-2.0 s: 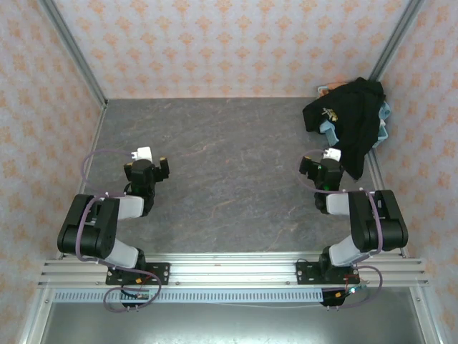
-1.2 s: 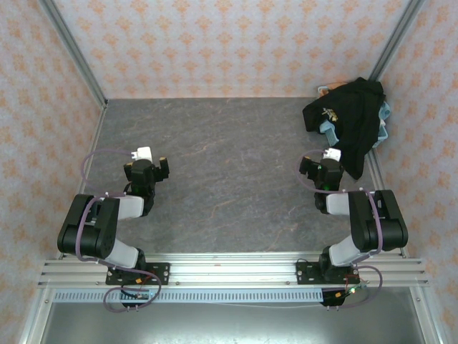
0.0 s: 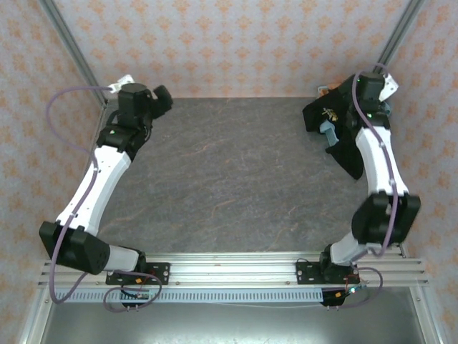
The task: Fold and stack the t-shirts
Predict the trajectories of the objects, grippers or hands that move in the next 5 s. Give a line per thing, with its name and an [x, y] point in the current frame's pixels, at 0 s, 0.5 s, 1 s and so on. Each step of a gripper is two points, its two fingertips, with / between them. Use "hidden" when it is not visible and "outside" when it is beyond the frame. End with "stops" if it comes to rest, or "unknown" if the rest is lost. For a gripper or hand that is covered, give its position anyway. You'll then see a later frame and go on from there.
black floral t-shirt: [350, 119] [349, 118] [343, 114] [323, 102] [249, 137] [215, 170] [215, 170] [216, 166] [219, 148] [221, 129] [264, 85]
left gripper: [149, 95]/[163, 88] [180, 115]/[192, 108] [184, 123]/[196, 116] [182, 128]/[193, 120] [175, 136]/[187, 129] [186, 173]/[197, 165] [193, 199]/[204, 194] [193, 183]/[196, 181] [186, 130]/[189, 128] [179, 77]/[182, 75] [192, 21]/[195, 18]
right gripper: [344, 90]/[365, 100] [344, 101]/[351, 106] [341, 90]/[344, 93] [321, 73]/[324, 75] [247, 103]/[250, 106] [243, 129]/[254, 139] [248, 150]/[257, 158] [250, 150]/[253, 152] [258, 113]/[261, 116] [266, 76]/[268, 79] [306, 28]/[308, 31]

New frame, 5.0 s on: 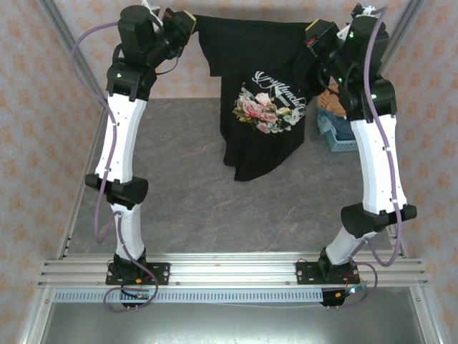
black floral t-shirt: [264, 85] [225, 128] [213, 139] [200, 151] [200, 151] [200, 151] [199, 152] [193, 154] [195, 156] [195, 156] [222, 150]
left gripper: [192, 21]/[195, 18] [131, 57]/[143, 52] [176, 123]/[188, 116] [220, 188]/[233, 180] [220, 190]/[229, 183] [220, 191]/[226, 187] [216, 192]/[220, 189] [197, 194]/[206, 188] [188, 201]/[201, 193] [197, 197]/[200, 195] [207, 175]/[210, 173]
right gripper: [306, 28]/[308, 31] [191, 105]/[193, 109] [237, 125]/[246, 132] [283, 145]/[298, 156] [281, 147]/[292, 155] [279, 150]/[286, 154] [271, 155]/[276, 158] [236, 170]/[252, 177] [258, 144]/[276, 156] [263, 149]/[267, 152] [289, 116]/[292, 118]

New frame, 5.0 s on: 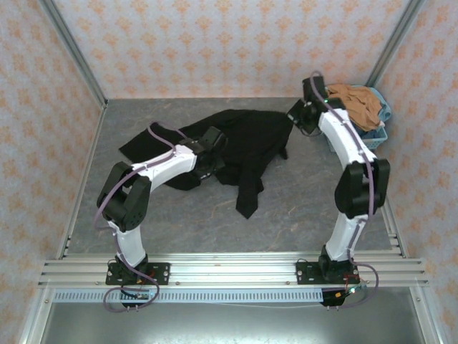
black floral t-shirt: [222, 150] [230, 151] [226, 155] [221, 158] [220, 159] [220, 159] [220, 158] [214, 147] [210, 142] [213, 141] [212, 102]
left gripper: [207, 175]/[210, 173] [179, 168]/[182, 166] [176, 170]/[182, 167] [173, 172]/[182, 168] [197, 190]/[204, 186] [227, 211]/[232, 208] [240, 213]/[243, 211] [191, 159]/[194, 157] [118, 106]/[122, 104] [106, 76]/[110, 75] [124, 56]/[127, 54]
right gripper: [289, 116]/[292, 118] [259, 146]/[273, 153] [266, 165]/[281, 173] [272, 184]/[289, 193] [278, 187]/[291, 194] [284, 186]/[291, 190] [287, 180]/[291, 182] [289, 144]/[292, 147] [296, 102]/[298, 104] [295, 75]/[297, 78] [304, 40]/[306, 43]

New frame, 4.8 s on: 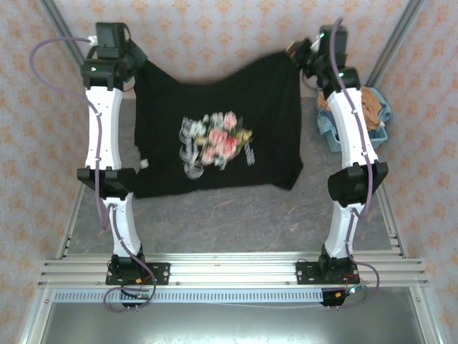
black floral t-shirt: [218, 129] [204, 62] [204, 113] [206, 156] [214, 165] [221, 171] [221, 172] [221, 172] [222, 172] [222, 168] [222, 164]
left gripper: [141, 59]/[144, 58] [99, 52]/[102, 49] [132, 144]/[136, 142] [158, 219]/[161, 217] [151, 226]/[154, 223] [145, 230]/[148, 228] [142, 229]/[146, 226] [140, 228]/[144, 225] [140, 221]/[144, 219] [150, 196]/[153, 193] [160, 171]/[163, 168]
right gripper: [287, 50]/[289, 53] [329, 24]/[331, 27] [306, 121]/[309, 124] [289, 199]/[292, 202] [297, 206]/[300, 209] [304, 212]/[307, 215] [306, 214]/[309, 217] [308, 217]/[311, 220] [309, 215]/[312, 218] [306, 199]/[309, 202] [303, 183]/[306, 186]

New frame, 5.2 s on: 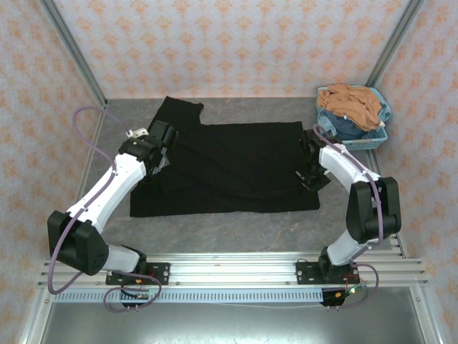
black floral t-shirt: [222, 163] [222, 163] [222, 162] [222, 162] [220, 167] [218, 172] stops
left gripper: [160, 171]/[163, 168] [158, 167]/[162, 164] [157, 160]/[163, 156] [125, 191]/[137, 183] [128, 205]/[138, 197] [131, 218]/[139, 210] [143, 209]/[152, 201] [156, 194]/[168, 185] [167, 184]/[179, 174] [163, 192]/[175, 183] [160, 201]/[171, 191]
right gripper: [301, 177]/[303, 180] [299, 176]/[302, 178] [296, 168]/[304, 178] [301, 171]/[308, 179] [302, 188]/[311, 197] [304, 205]/[314, 214] [299, 196]/[311, 208] [292, 181]/[307, 196] [286, 168]/[302, 186] [280, 166]/[295, 183] [274, 163]/[288, 181]

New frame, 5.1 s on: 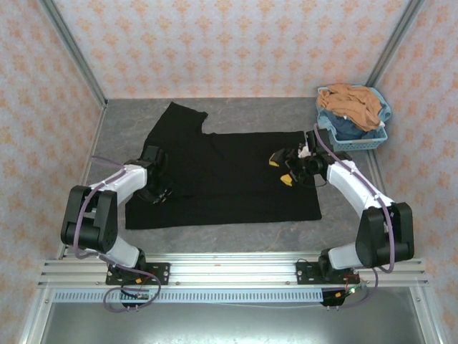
left gripper: [159, 203]/[170, 193] [167, 186]/[179, 178] [175, 170]/[188, 164] [184, 167]/[196, 162] [173, 177]/[186, 170] [152, 197]/[165, 187] [150, 199]/[162, 190] [150, 196]/[161, 187] [150, 203]/[163, 193] [151, 212]/[164, 201] [150, 214]/[164, 204]
right gripper: [273, 163]/[287, 181] [274, 165]/[289, 183] [276, 167]/[291, 185] [277, 170]/[291, 187] [285, 173]/[299, 189] [299, 175]/[312, 189] [305, 173]/[315, 184] [309, 172]/[317, 182] [304, 184]/[313, 194] [301, 199]/[312, 210] [303, 207]/[313, 218]

